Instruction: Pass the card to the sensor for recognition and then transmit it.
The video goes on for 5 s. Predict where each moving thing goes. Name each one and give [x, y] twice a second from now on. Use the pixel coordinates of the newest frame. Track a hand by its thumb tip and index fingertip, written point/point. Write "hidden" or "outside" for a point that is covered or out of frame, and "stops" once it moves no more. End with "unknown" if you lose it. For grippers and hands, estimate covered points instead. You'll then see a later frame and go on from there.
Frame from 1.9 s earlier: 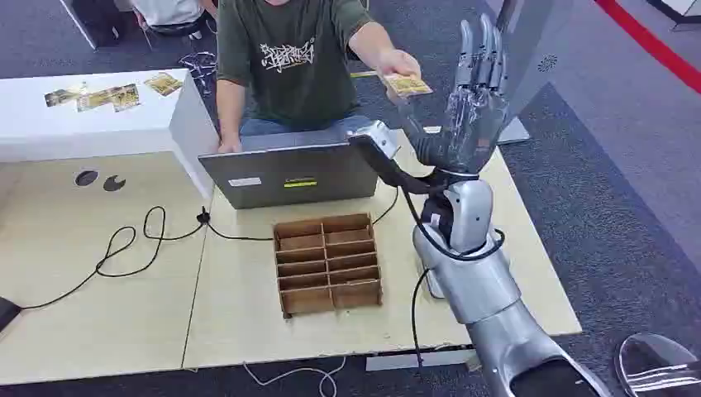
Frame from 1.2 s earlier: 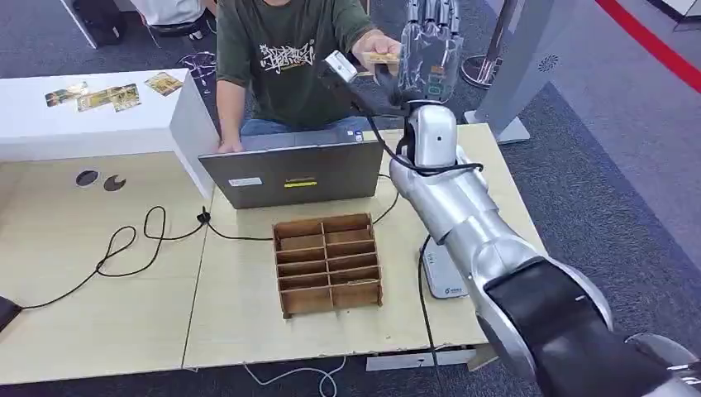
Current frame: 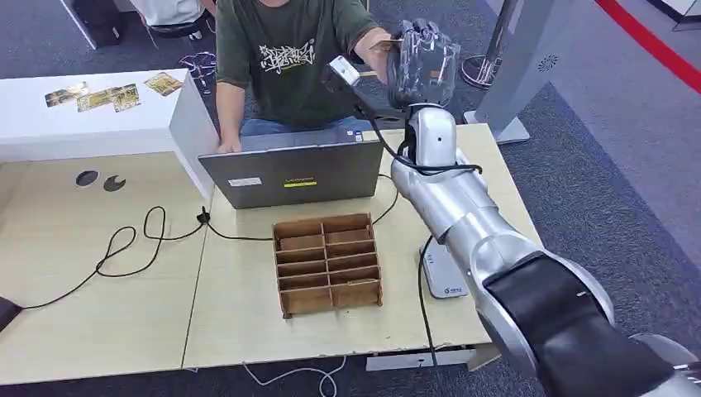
gold card: [390, 45] [388, 43] [382, 60] [376, 77] [379, 83] [384, 87] [402, 116] [417, 177] [417, 206] [427, 219] [444, 227]
robot hand: [393, 49]/[404, 30] [392, 48]/[402, 35] [391, 63]/[402, 52] [390, 77]/[403, 68] [393, 83]/[406, 74] [397, 86]/[410, 77] [413, 116]/[424, 107] [426, 180]/[437, 172] [426, 209]/[438, 202] [437, 223]/[449, 215] [454, 231]/[466, 223]
human hand on the right: [388, 59]/[398, 72] [380, 71]/[387, 86] [383, 115]/[392, 126] [386, 159]/[397, 167] [386, 169]/[396, 176] [384, 169]/[394, 176] stops

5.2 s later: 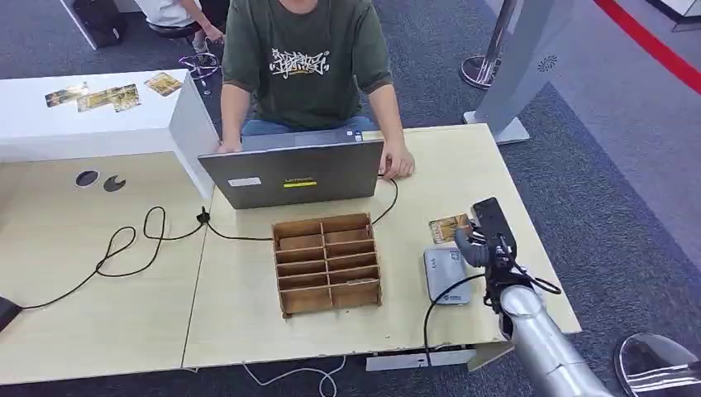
gold card: [450, 228] [453, 229] [453, 249] [456, 256] [460, 261] [460, 267] [442, 256] [440, 248] [437, 237] [439, 216] [440, 194]
robot hand: [460, 232]/[472, 224] [463, 234]/[476, 226] [463, 254]/[476, 245] [467, 260]/[479, 250] [472, 263]/[483, 253] [471, 270]/[482, 259] [454, 257]/[463, 247] [450, 250]/[459, 240] [448, 240]/[456, 231] [447, 220]/[454, 210] [447, 200]/[452, 190]
human hand on the right: [381, 171]/[389, 178] [381, 171]/[389, 178] [381, 171]/[389, 178] [381, 171]/[389, 178] [381, 171]/[389, 178] [381, 171]/[389, 178] [381, 171]/[389, 178] [381, 172]/[388, 179] [382, 169]/[390, 175] [387, 151]/[398, 157] [392, 133]/[405, 139]

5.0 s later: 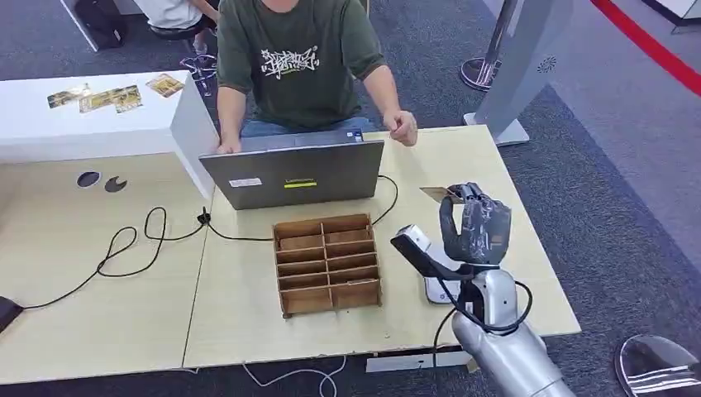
gold card: [440, 194] [431, 175] [420, 136] [409, 84] [406, 47] [406, 49] [384, 30] [251, 65] [170, 87] stops
robot hand: [447, 200]/[452, 190] [438, 180]/[443, 170] [427, 143]/[433, 131] [413, 93]/[423, 79] [412, 57]/[422, 42] [411, 60]/[424, 38] [403, 72]/[429, 16] [402, 81]/[433, 14] [402, 85]/[438, 11] [404, 86]/[444, 15] [405, 95]/[450, 28]
human hand on the right: [392, 133]/[405, 139] [400, 127]/[412, 138] [400, 112]/[411, 124] [395, 91]/[404, 101] [394, 56]/[405, 59] [395, 54]/[406, 56] [378, 36]/[392, 41] [268, 66]/[267, 62] [272, 111]/[269, 108] [375, 149]/[383, 159] [371, 146]/[380, 159]

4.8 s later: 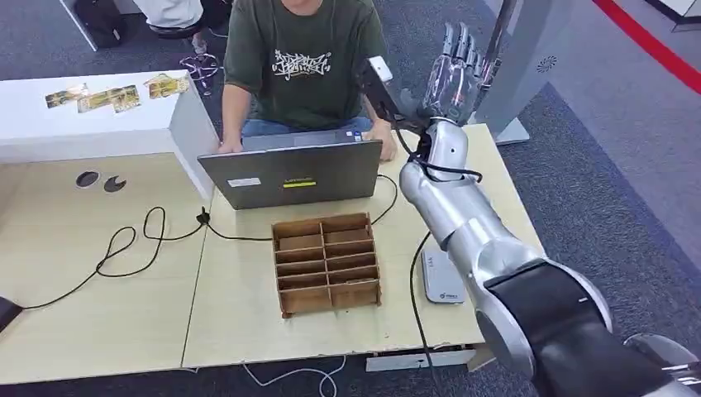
robot hand: [405, 91]/[448, 23] [406, 100]/[452, 35] [406, 109]/[456, 46] [421, 137]/[470, 75] [433, 163]/[489, 97] [442, 191]/[498, 130] [454, 213]/[511, 157] [469, 229]/[530, 176] [484, 250]/[549, 199] [490, 266]/[554, 216] [479, 277]/[531, 223]

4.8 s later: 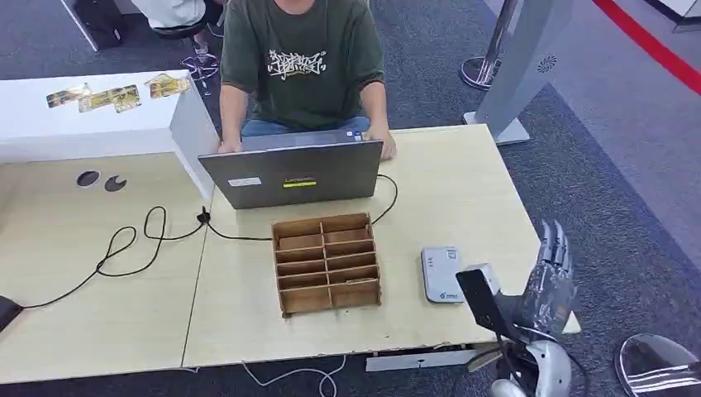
robot hand: [486, 273]/[545, 222] [468, 284]/[510, 226] [450, 293]/[475, 230] [434, 299]/[450, 236] [418, 307]/[428, 244] [402, 310]/[411, 245] [390, 305]/[398, 239] [377, 301]/[385, 232] [367, 302]/[378, 233] [358, 307]/[373, 241] [351, 312]/[361, 247]

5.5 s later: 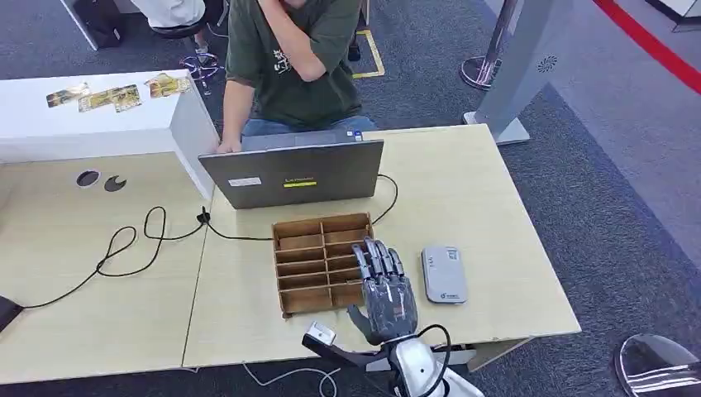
robot hand: [352, 308]/[356, 247] [355, 309]/[349, 251] [362, 306]/[356, 246] [367, 304]/[362, 243] [369, 304]/[364, 243] [371, 305]/[367, 243] [371, 305]/[367, 243] [369, 305]/[366, 242] stops
human hand on the left: [239, 149]/[229, 158] [239, 149]/[229, 158] [239, 149]/[229, 158] [252, 131]/[245, 139] [287, 87]/[286, 92] [321, 42]/[326, 45] [319, 52]/[325, 55] [271, 106]/[274, 113] [240, 145]/[236, 155] [238, 155]/[229, 163] [238, 155]/[229, 163]

